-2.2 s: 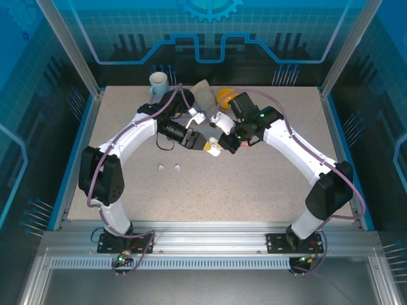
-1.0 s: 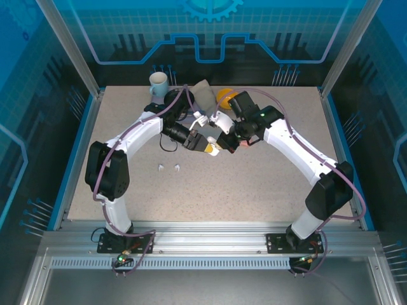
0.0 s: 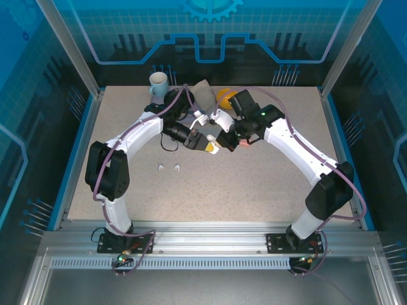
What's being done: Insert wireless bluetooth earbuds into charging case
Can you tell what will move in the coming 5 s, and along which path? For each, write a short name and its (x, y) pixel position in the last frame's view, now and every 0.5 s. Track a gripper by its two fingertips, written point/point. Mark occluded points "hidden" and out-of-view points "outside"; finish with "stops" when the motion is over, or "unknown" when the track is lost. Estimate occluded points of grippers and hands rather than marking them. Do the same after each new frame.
white earbud charging case: (212, 145) (213, 145) (195, 138) (169, 127) (163, 125) (157, 124) (153, 121) (149, 116) (146, 111) (143, 108) (143, 108)
robot's left gripper: (213, 150)/(214, 149) (213, 149)/(214, 149) (196, 140)/(198, 141) (171, 128)/(174, 129) (158, 123)/(162, 125) (155, 123)/(159, 124) (154, 123)/(158, 124) (147, 112)/(151, 112) (145, 109)/(149, 109) stops
robot's right gripper: (220, 138)/(220, 138) (221, 138)/(223, 136) (236, 115)/(248, 112) (212, 141)/(224, 142) (184, 150)/(195, 148) (176, 156)/(187, 154) (175, 162)/(185, 158) (162, 158)/(173, 157) (158, 161)/(168, 163) (159, 155)/(169, 154) (170, 154)/(179, 153)

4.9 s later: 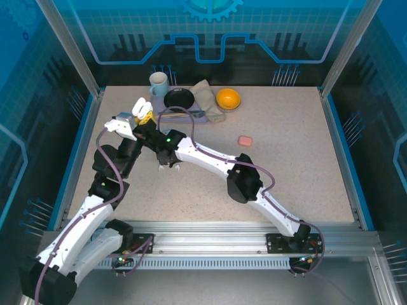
white earbud charging case: (142, 108) (144, 109) (144, 109) (144, 109) (145, 109) (146, 109) (148, 110) (148, 110) (152, 113) (162, 119) (175, 130)
robot's left gripper: (143, 109)/(147, 109) (144, 110)/(149, 110) (144, 110)/(149, 110) (145, 110)/(150, 110) (146, 110)/(150, 111) (147, 110)/(152, 111) (148, 110)/(153, 111) (149, 110)/(153, 111) (152, 112)/(156, 113) (163, 120)/(167, 122) (176, 130)/(179, 132)
robot's right gripper: (168, 154)/(177, 153) (174, 158)/(183, 156) (174, 161)/(183, 160) (174, 163)/(182, 161) (175, 163)/(182, 161) (175, 163)/(182, 162) (175, 163)/(182, 162) (181, 164)/(184, 163) (203, 163)/(206, 163) (220, 153)/(223, 153) (226, 132)/(230, 132)

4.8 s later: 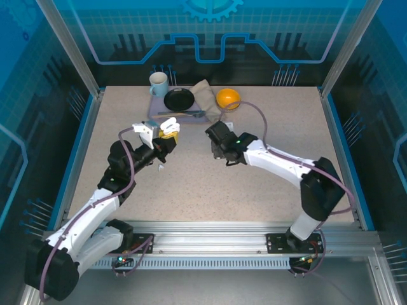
white earbud charging case: (170, 126) (182, 135) (202, 133) (203, 129) (204, 127) stops
robot's left gripper: (172, 127)/(175, 129) (184, 136)/(187, 138) (203, 134)/(206, 137) (207, 128)/(209, 131) stops
robot's right gripper: (223, 144)/(226, 144) (232, 118)/(236, 118) (226, 110)/(230, 109) (217, 114)/(221, 112) (215, 115)/(219, 113) (214, 116)/(218, 114) (213, 117)/(216, 115) (210, 123)/(213, 121) (213, 121)/(220, 117) (214, 115)/(223, 112) (214, 115)/(222, 112)

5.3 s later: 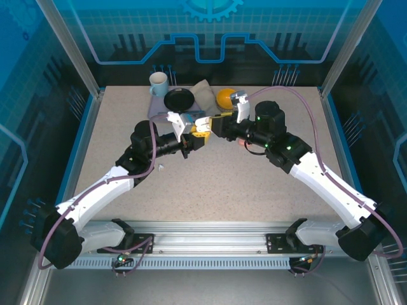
white earbud charging case: (203, 125) (203, 125) (203, 127) (200, 129) (194, 131) (189, 132) (182, 128) (164, 116) (152, 111) (141, 105) (140, 105)
white wireless earbud: (209, 125) (210, 125) (215, 126) hidden hidden hidden hidden (219, 168) hidden hidden hidden
robot's left gripper: (207, 125)/(210, 129) (206, 125)/(209, 129) (205, 128)/(208, 131) (200, 133)/(203, 136) (192, 132)/(195, 135) (191, 133)/(194, 136) (184, 129)/(188, 132) (160, 114)/(164, 115) (137, 109)/(141, 108) (141, 107)/(145, 106) (141, 107)/(145, 107)
robot's right gripper: (213, 115)/(219, 113) (214, 115)/(217, 114) (219, 116)/(222, 115) (230, 130)/(234, 129) (233, 161)/(236, 160) (218, 161)/(220, 160) (213, 165)/(222, 159) (166, 156)/(184, 147) (157, 162)/(178, 155) (154, 170)/(174, 165) (156, 165)/(174, 162)

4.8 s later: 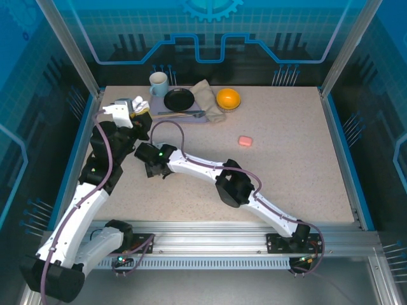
white earbud charging case: (140, 105) (141, 105) (142, 105) (144, 105) (146, 105) stops
robot's left gripper: (141, 107)/(145, 106) (142, 107)/(146, 107) (144, 108)/(148, 107) (146, 107)/(150, 107) (147, 108)/(151, 107) stops
robot's right gripper: (155, 166)/(173, 163) (161, 163)/(176, 161) (171, 161)/(184, 160) (183, 160)/(197, 160) (183, 160)/(195, 157) (181, 159)/(192, 155) (179, 158)/(188, 154) stops

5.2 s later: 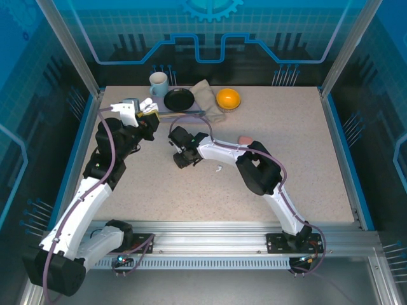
white earbud charging case: (148, 106) (148, 106) (148, 107) (153, 113) (176, 118) (199, 124) (211, 119) (215, 115) stops
robot's left gripper: (150, 109)/(154, 108) (150, 109)/(154, 108) (149, 108)/(153, 108) (154, 116)/(157, 116) (181, 133)/(185, 135) (202, 132)/(206, 135) (212, 117)/(216, 120) (217, 114)/(221, 117) stops
robot's right gripper: (181, 159)/(188, 155) (182, 159)/(188, 156) (185, 159)/(189, 157) (200, 152)/(204, 151) (224, 125)/(229, 125) (242, 103)/(247, 104) (231, 105)/(234, 105) (224, 104)/(226, 105) (221, 105)/(223, 106) stops

